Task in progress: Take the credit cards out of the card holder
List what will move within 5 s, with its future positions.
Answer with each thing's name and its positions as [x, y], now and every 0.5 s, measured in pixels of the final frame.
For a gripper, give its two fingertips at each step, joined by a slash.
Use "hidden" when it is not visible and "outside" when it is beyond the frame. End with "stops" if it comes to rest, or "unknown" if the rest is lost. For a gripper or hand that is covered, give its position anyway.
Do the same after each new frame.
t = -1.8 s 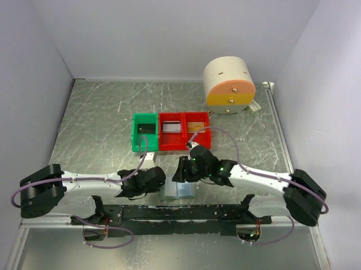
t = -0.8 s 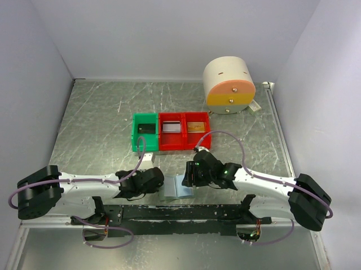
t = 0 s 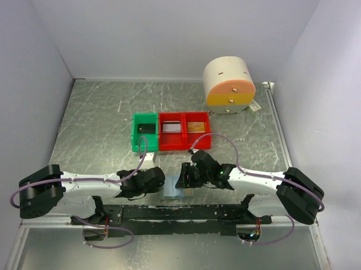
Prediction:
robot's left gripper: [158, 185]/[158, 185] [158, 185]/[158, 185] [156, 185]/[156, 185] [153, 185]/[157, 185] [150, 185]/[161, 184] [158, 183]/[162, 183] stops
robot's right gripper: [176, 186]/[183, 186] [171, 186]/[177, 186] [162, 188]/[169, 188] [160, 189]/[167, 189] [163, 188]/[168, 188] [167, 178]/[174, 178] [180, 183]/[189, 182] [180, 185]/[189, 185] [172, 186]/[180, 186] [165, 187]/[172, 187] [161, 189]/[168, 189]

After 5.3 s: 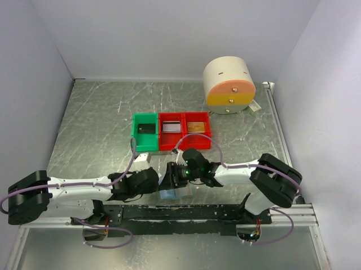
robot's left gripper: [155, 184]/[158, 184] [155, 185]/[157, 185] [155, 185]/[157, 184] [154, 185]/[157, 185] [154, 185]/[157, 185] [154, 185]/[157, 185] [153, 185]/[156, 185] [151, 183]/[159, 181] [170, 181]/[178, 181] [169, 188]/[176, 187] [164, 192]/[170, 191]
robot's right gripper: [159, 188]/[165, 188] [169, 176]/[177, 175] [176, 193]/[184, 193] [173, 197]/[181, 198] [174, 195]/[183, 196] [171, 191]/[180, 192] [163, 193]/[172, 193] [167, 178]/[176, 177] [188, 176]/[195, 176] [185, 186]/[190, 185] [185, 187]/[190, 187]

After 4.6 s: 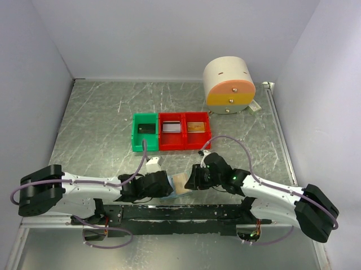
gold credit card with black stripe: [181, 183] [181, 183] [180, 183] [178, 183] [178, 183] [177, 183] [172, 184] [169, 186] stops
robot's left gripper: [166, 190]/[173, 189] [164, 192]/[170, 191] [162, 193]/[167, 193] [162, 193]/[168, 193] [162, 193]/[167, 193] [163, 193]/[167, 193] [157, 194]/[164, 193] [144, 188]/[155, 186] [156, 188]/[167, 187] [160, 192]/[170, 191] [159, 192]/[168, 191]
robot's right gripper: [185, 186]/[190, 186] [185, 188]/[191, 188] [184, 188]/[189, 188] [183, 187]/[188, 187] [182, 186]/[186, 186] [181, 186]/[183, 186] [172, 185]/[176, 185] [162, 189]/[167, 188] [174, 183]/[180, 182] [173, 186]/[177, 185] [170, 188]/[172, 188]

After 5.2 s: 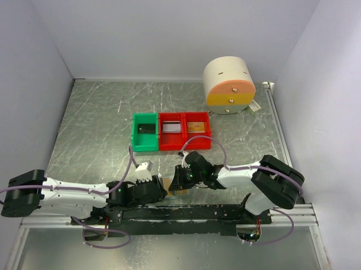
robot's left gripper: [159, 193]/[167, 192] [159, 191]/[166, 190] [159, 190]/[166, 189] [155, 193]/[162, 192] [155, 193]/[163, 192] [147, 189]/[164, 185] [145, 190]/[159, 187] [148, 190]/[155, 188] stops

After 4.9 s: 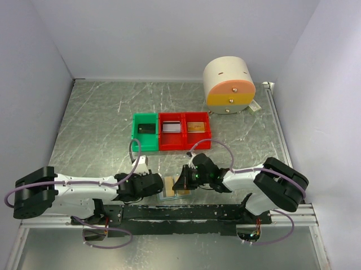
gold credit card with black stripe: [169, 187] [170, 186] [173, 186] [176, 185] [177, 185] [177, 184] [178, 184] [178, 184] [180, 184] [182, 183] [182, 183]
robot's left gripper: [150, 189]/[156, 187] [155, 189]/[167, 188] [157, 188]/[165, 187] [157, 188]/[165, 188] [157, 188]/[164, 188] [157, 188]/[164, 188] [157, 188]/[164, 188] [157, 188]/[164, 188] [158, 188]/[165, 188] [156, 189]/[165, 188] [169, 186]/[178, 186]
robot's right gripper: [173, 188]/[174, 188] [173, 188]/[174, 188] [175, 187]/[176, 187] [176, 187]/[177, 187] [176, 186]/[176, 186] [176, 187]/[178, 187] [175, 185]/[176, 186] [179, 186]/[180, 186] [176, 185]/[178, 186] [178, 183]/[179, 183] [179, 183]/[180, 183]

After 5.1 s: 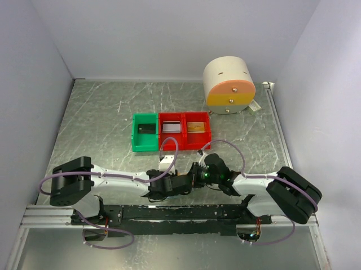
gold credit card with black stripe: [182, 183] [183, 183] [182, 183] [182, 183] [182, 182] [182, 183] [182, 179] [184, 165] [195, 139] [208, 123] [196, 127]
robot's left gripper: [168, 188]/[175, 188] [170, 188]/[174, 188] [170, 188]/[174, 188] [170, 188]/[174, 188] [169, 188]/[174, 188] [164, 188]/[171, 187] [158, 188]/[169, 186] [150, 173]/[166, 170] [141, 167]/[157, 161] [133, 168]/[150, 163] [128, 164]/[145, 158]
robot's right gripper: [179, 183]/[180, 183] [179, 184]/[180, 185] [178, 185]/[179, 186] [177, 183]/[178, 184] [179, 182]/[179, 182] [184, 183]/[184, 183] [179, 183]/[179, 183] [183, 168]/[183, 168] [196, 139]/[197, 139] [207, 125]/[208, 124] [203, 127]/[204, 126]

